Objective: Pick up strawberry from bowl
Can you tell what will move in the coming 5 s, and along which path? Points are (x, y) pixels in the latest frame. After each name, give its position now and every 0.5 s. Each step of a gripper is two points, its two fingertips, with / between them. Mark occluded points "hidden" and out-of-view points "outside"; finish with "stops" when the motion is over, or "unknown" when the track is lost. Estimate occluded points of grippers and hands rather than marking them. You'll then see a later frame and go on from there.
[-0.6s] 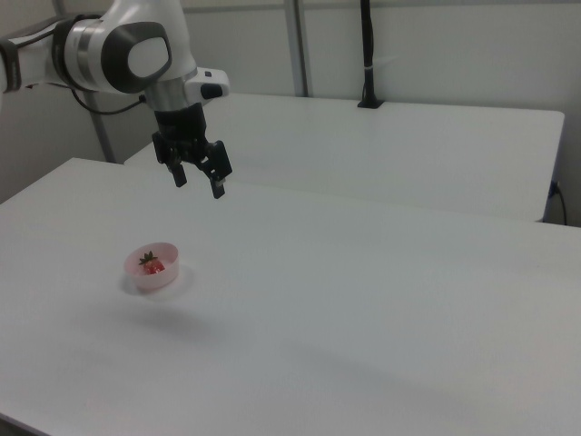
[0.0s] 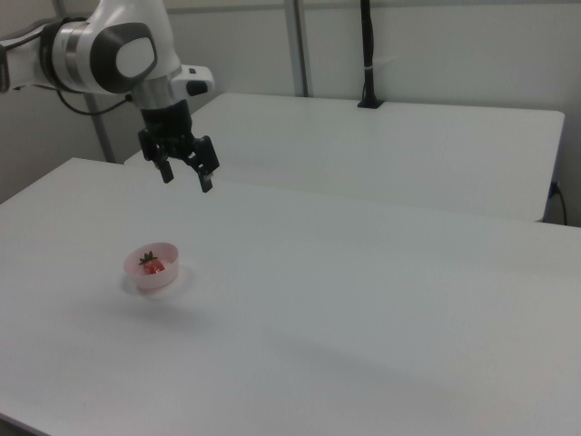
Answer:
pink bowl: (152, 266) (152, 266) (152, 266) (147, 267) (139, 268) (141, 266) (145, 265) (149, 264) stops
gripper: (208, 190)/(172, 182) (171, 214)/(136, 209) (176, 248)/(143, 245) (174, 267)/(142, 265) (174, 272)/(149, 272) (173, 268)/(150, 267) (169, 256)/(154, 255) (172, 257)/(156, 256) (179, 255)/(144, 254) (170, 263)/(136, 263) (171, 272)/(138, 272)

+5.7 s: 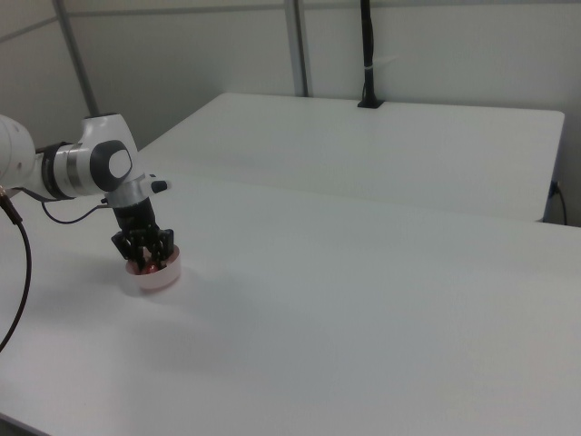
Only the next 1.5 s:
red strawberry: (149, 267) (174, 273) (199, 278) (224, 284)
gripper: (165, 274)/(146, 275) (165, 264)/(149, 264) (177, 250)/(159, 250) (234, 285)/(215, 286)

